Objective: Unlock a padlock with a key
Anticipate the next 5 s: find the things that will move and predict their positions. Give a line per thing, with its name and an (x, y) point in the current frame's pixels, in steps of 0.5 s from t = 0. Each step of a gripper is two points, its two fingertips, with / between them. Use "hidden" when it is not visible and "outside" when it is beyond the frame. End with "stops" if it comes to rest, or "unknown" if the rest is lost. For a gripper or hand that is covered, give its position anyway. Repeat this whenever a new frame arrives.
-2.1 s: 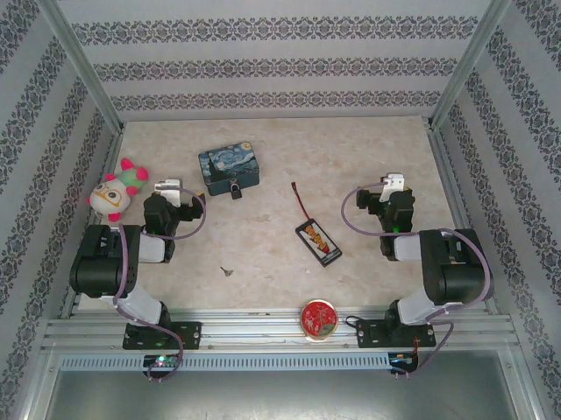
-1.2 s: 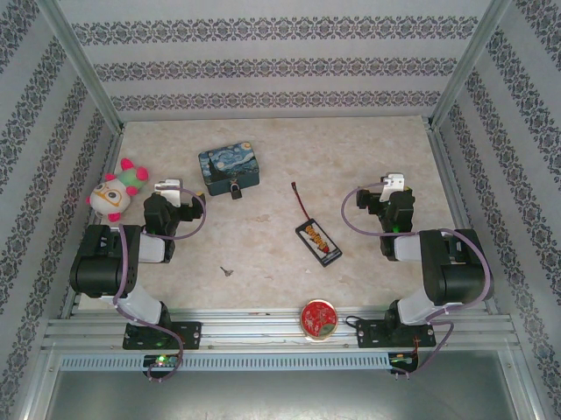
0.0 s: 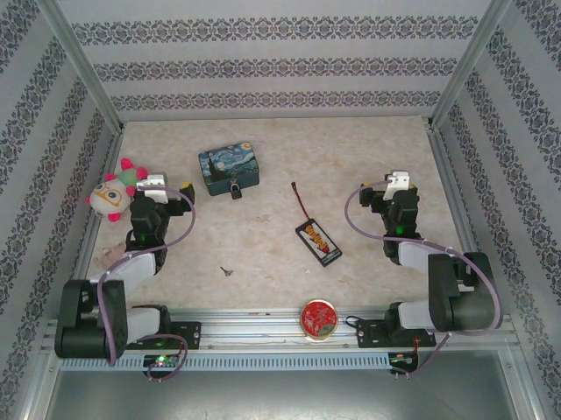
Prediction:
blue Starry Night tin box: (229, 168) (229, 168) (229, 168) (229, 168) (229, 168) (229, 168) (229, 168) (231, 177) (236, 191) (236, 200) (236, 202)
robot's left gripper: (154, 183)/(186, 181) (178, 195)/(205, 189) (220, 196)/(246, 191) (225, 194)/(247, 189) (229, 191)/(248, 187) (232, 191)/(246, 188) (234, 191)/(241, 189) (234, 197)/(242, 195) (241, 219)/(249, 218) (235, 230)/(244, 228) (222, 230)/(246, 226)
robot's right gripper: (368, 180)/(399, 181) (373, 175)/(406, 178) (369, 186)/(401, 191) (365, 184)/(396, 190) (362, 187)/(393, 193) (361, 187)/(392, 192) (360, 188)/(391, 193) (349, 194)/(381, 197) (336, 202)/(368, 202) (330, 203)/(362, 202) (313, 221)/(345, 214)

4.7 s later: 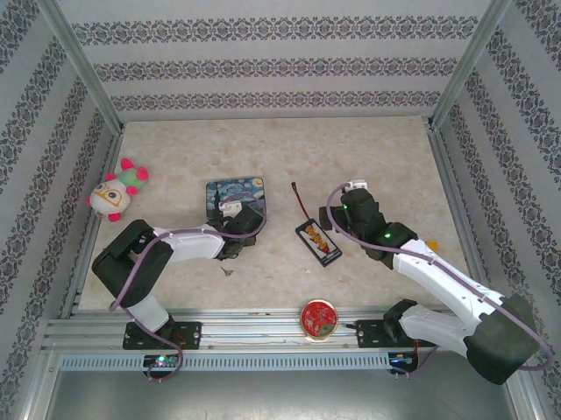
small silver key: (227, 271) (227, 271) (227, 271) hidden hidden hidden hidden hidden hidden (258, 217) (257, 215)
robot's left gripper: (231, 232)/(248, 230) (204, 227)/(234, 219) (161, 237)/(187, 219) (162, 236)/(186, 217) (163, 239)/(186, 219) (163, 240)/(186, 220) (166, 239)/(189, 220) (189, 213)/(211, 203) (235, 193)/(248, 194) (251, 207)/(258, 206) (255, 204)/(256, 204)
robot's right gripper: (325, 207)/(358, 205) (297, 233)/(325, 222) (255, 256)/(267, 243) (229, 278)/(238, 260) (226, 279)/(234, 261) (227, 272)/(229, 266) (231, 262)/(231, 262) (248, 231)/(248, 231) (259, 221)/(259, 221) stops

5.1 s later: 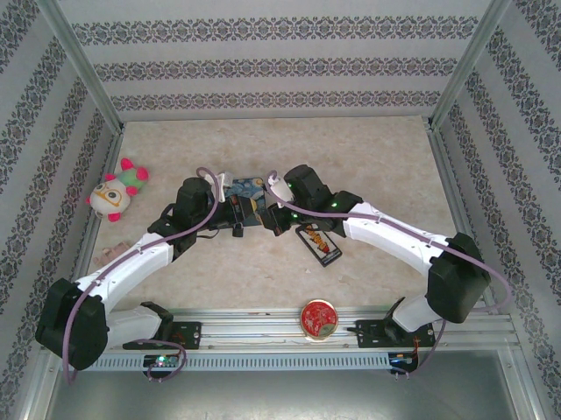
small silver key: (257, 214) (251, 213) hidden hidden hidden hidden (262, 206) (265, 207) (269, 199) (272, 191) (270, 191)
robot's left gripper: (256, 204)/(256, 204) (248, 203)/(248, 203) (242, 205)/(242, 205) (241, 204)/(241, 204) (241, 204)/(241, 204) (239, 206)/(244, 202) (216, 194)/(231, 187) (241, 193)/(255, 194) (251, 195)/(261, 196) (263, 188)/(269, 186) (265, 183)/(270, 181)
robot's right gripper: (259, 218)/(259, 218) (259, 215)/(267, 210) (247, 213)/(256, 204) (240, 222)/(249, 211) (241, 218)/(245, 212) (243, 215)/(243, 215) (262, 204)/(262, 204) (266, 209)/(266, 209) (269, 206)/(269, 205) (272, 191)/(272, 191) (269, 192)/(269, 192)

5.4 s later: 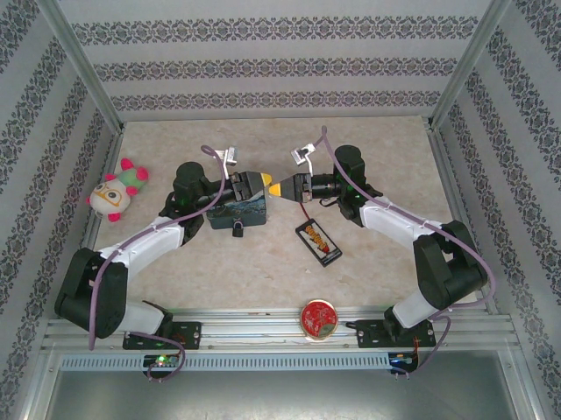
small silver key: (269, 191) (267, 192) (266, 194) (265, 196) (266, 197) (266, 198) (267, 197) (269, 195) (270, 194) (271, 192) (276, 199)
robot's left gripper: (269, 178)/(271, 177) (270, 176)/(270, 176) (261, 179)/(261, 179) (264, 186)/(264, 186) (266, 186)/(266, 186) (268, 185)/(268, 185) (269, 185)/(269, 185) (270, 184)/(270, 184) (270, 182)/(270, 182) (270, 181)/(270, 181) (254, 185)/(263, 179)
robot's right gripper: (269, 190)/(269, 190) (267, 191)/(267, 191) (275, 192)/(277, 193) (276, 197)/(279, 197) (269, 200)/(272, 200) (267, 199)/(270, 199) (268, 197)/(270, 197) (269, 196)/(271, 196) (270, 195)/(272, 195) (272, 194)/(272, 194) (277, 199)/(277, 199)

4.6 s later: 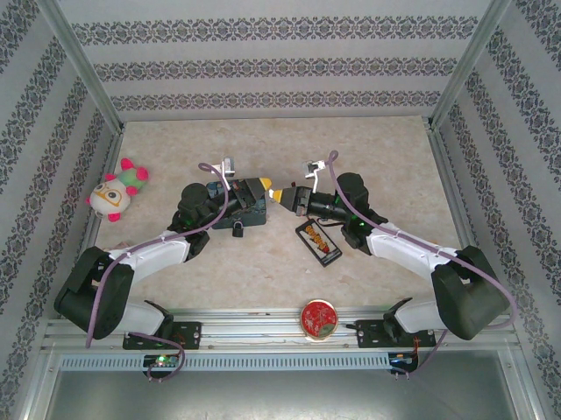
blue Starry Night tin box: (236, 202) (236, 202) (236, 202) (236, 202) (236, 202) (240, 198) (244, 194) (245, 193) stops
small silver key: (271, 192) (278, 201) (288, 216) (299, 226) (302, 229) (306, 225) (308, 220) (310, 216) (310, 214) (310, 212) (308, 217)
robot's left gripper: (270, 181)/(270, 181) (245, 187)/(256, 180) (223, 223)/(247, 217) (227, 228)/(246, 226) (227, 228)/(248, 228) (240, 219)/(258, 220) (247, 215)/(264, 214) (242, 216)/(261, 214) (243, 217)/(259, 216) (244, 215)/(257, 214) (249, 213)/(258, 213)
robot's right gripper: (272, 194)/(272, 194) (279, 203)/(280, 203) (290, 218)/(290, 218) (301, 230)/(301, 230) (303, 231)/(303, 231) (306, 226)/(306, 226) (309, 220)/(309, 220) stops

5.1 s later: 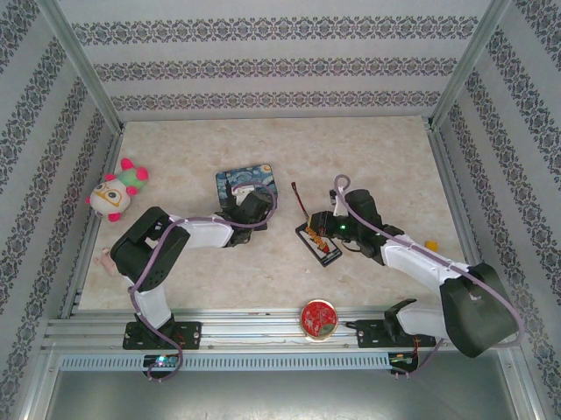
small silver key: (308, 219) (296, 229) (284, 230) (276, 230) stops
robot's left gripper: (251, 214)/(259, 213) (263, 216)/(270, 213) stops
robot's right gripper: (308, 219)/(308, 219) (297, 231)/(297, 231) (284, 236)/(284, 236) (276, 232)/(276, 232) stops

